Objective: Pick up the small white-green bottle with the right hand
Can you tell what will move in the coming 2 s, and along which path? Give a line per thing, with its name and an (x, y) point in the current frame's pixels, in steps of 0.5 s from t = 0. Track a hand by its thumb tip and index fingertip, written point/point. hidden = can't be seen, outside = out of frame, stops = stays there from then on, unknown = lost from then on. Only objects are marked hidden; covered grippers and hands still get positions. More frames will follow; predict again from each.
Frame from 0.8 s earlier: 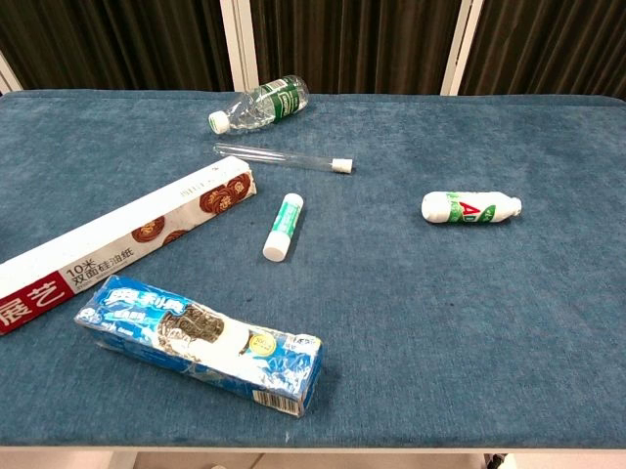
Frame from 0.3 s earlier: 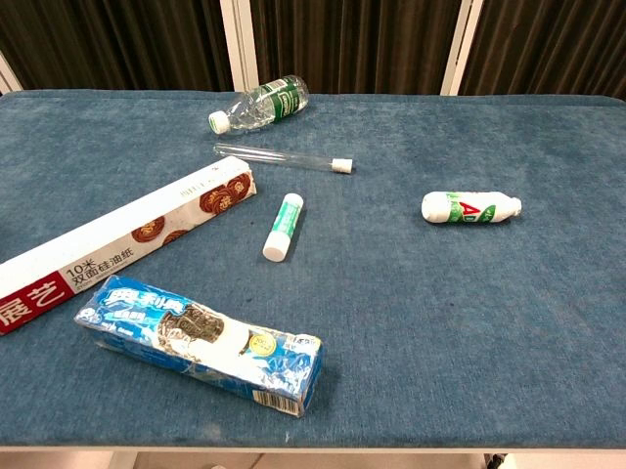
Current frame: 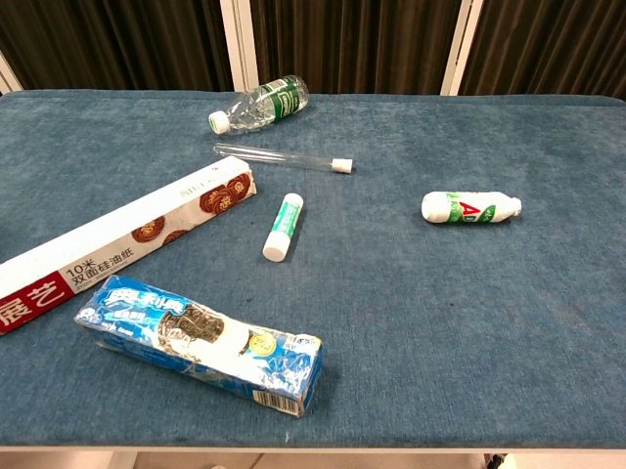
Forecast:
small white-green bottle: (471, 207) (471, 207) (471, 207) (466, 204) (454, 157)
right robot hand: outside (624, 203)/(599, 151) (533, 221)/(499, 165) (471, 218)/(450, 180) (445, 167)/(436, 140)

